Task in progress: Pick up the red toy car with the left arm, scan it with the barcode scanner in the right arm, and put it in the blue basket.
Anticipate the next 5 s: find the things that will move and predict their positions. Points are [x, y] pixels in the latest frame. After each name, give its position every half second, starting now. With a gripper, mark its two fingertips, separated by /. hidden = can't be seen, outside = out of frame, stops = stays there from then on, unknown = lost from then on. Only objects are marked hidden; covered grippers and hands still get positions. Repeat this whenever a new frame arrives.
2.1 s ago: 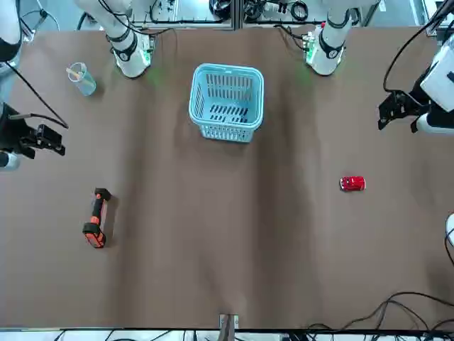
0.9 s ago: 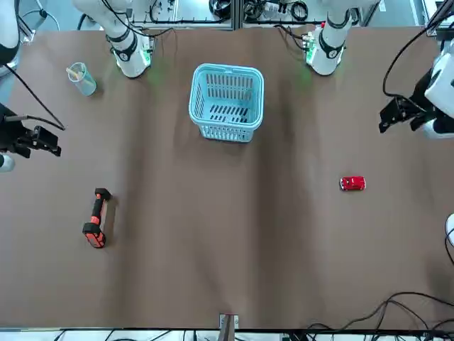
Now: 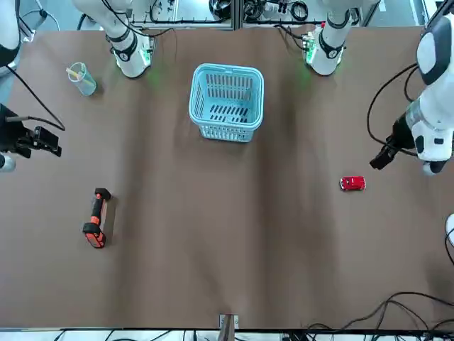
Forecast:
red toy car: [353, 183] [353, 183] [353, 183] [353, 183] [353, 183] [353, 183] [353, 183] [353, 183] [353, 183] [350, 186] [330, 191]
black and orange barcode scanner: [96, 218] [96, 218] [96, 218] [96, 218] [96, 218] [96, 218] [97, 218] [97, 218] [97, 218] [101, 213] [123, 200]
left gripper: [60, 156]/[61, 148] [65, 159]/[65, 152] [79, 193]/[79, 185] [89, 206]/[90, 195] [97, 218]/[98, 206] [102, 221]/[104, 206] [104, 219]/[107, 207] [102, 217]/[104, 208] [102, 216]/[104, 208] [106, 209]/[107, 201] [127, 196]/[127, 188]
right gripper: [376, 170]/[370, 163] [379, 185]/[370, 178] [378, 191]/[368, 184] [377, 196]/[368, 187] [369, 200]/[362, 189] [362, 200]/[356, 181] [362, 197]/[355, 178] [364, 196]/[358, 178] [363, 193]/[358, 178] [360, 196]/[356, 179] [339, 201]/[336, 184]

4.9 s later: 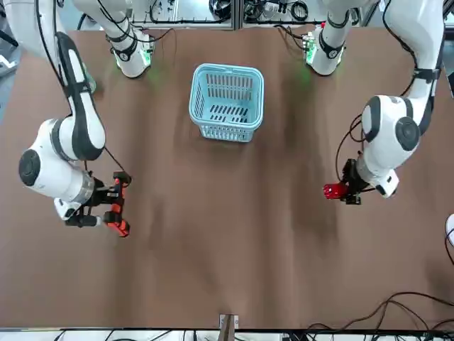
red toy car: [336, 191] [305, 191] [272, 185] [249, 167] [239, 159] [236, 158] [234, 158] [233, 157] [229, 128] [226, 106] [225, 101]
black and orange barcode scanner: [118, 205] [144, 182] [169, 163] [187, 151] [195, 143] [195, 139] [190, 137] [176, 141] [130, 162] [97, 189] [88, 212]
left gripper: [122, 200]/[123, 192] [146, 180]/[145, 173] [170, 161]/[167, 155] [188, 150]/[185, 143] [195, 143]/[192, 136] [196, 139]/[192, 132] [190, 138]/[187, 131] [176, 140]/[173, 134] [131, 158]/[128, 151] [99, 183]/[98, 175] [92, 206]/[92, 198]
right gripper: [345, 201]/[342, 184] [315, 202]/[311, 184] [282, 196]/[279, 178] [259, 178]/[255, 161] [248, 170]/[245, 153] [245, 169]/[242, 152] [243, 168]/[240, 152] [242, 168]/[239, 151] [234, 139]/[234, 123] [229, 116]/[231, 101] [228, 111]/[230, 96]

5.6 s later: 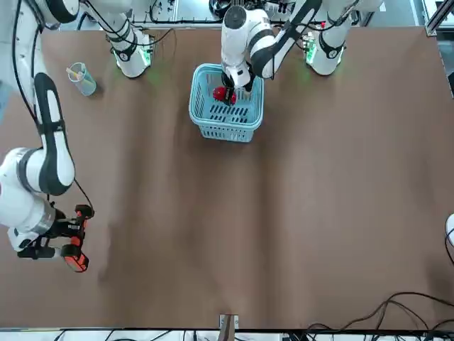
red toy car: [225, 95] [223, 97] [222, 107] [221, 110] [222, 113] [224, 115] stops
black and orange barcode scanner: [77, 239] [84, 242] [87, 244] stops
left gripper: [84, 234]/[85, 225] [89, 237]/[91, 229] [92, 239]/[94, 230] [94, 241]/[96, 231] [93, 242]/[95, 228] [91, 240]/[93, 226] [72, 224]/[73, 212] [56, 181]/[58, 172] [57, 143]/[59, 135] [50, 124]/[52, 116] [40, 118]/[42, 109]
right gripper: [227, 104]/[230, 91] [224, 106]/[228, 92] [221, 114]/[226, 102] [221, 119]/[224, 106] [221, 120]/[225, 107] [221, 121]/[226, 108] [220, 121]/[226, 108] [222, 119]/[226, 107] [231, 117]/[230, 106] [261, 125]/[257, 117] [312, 124]/[308, 117]

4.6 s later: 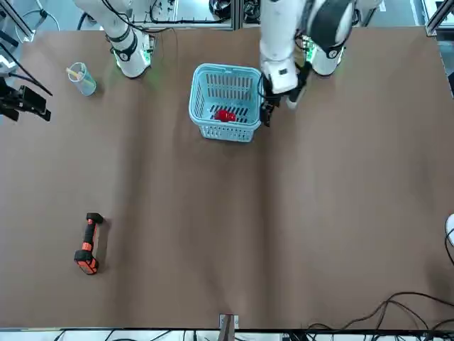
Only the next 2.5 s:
left gripper: [49, 121]/[50, 112] [38, 118]/[40, 109] [33, 118]/[35, 109] [35, 120]/[37, 111] [37, 121]/[39, 113] [39, 126]/[41, 117]
right gripper: [267, 127]/[262, 119] [323, 122]/[320, 115] [361, 111]/[359, 103] [378, 119]/[376, 112] [380, 120]/[378, 113] [381, 123]/[379, 116]

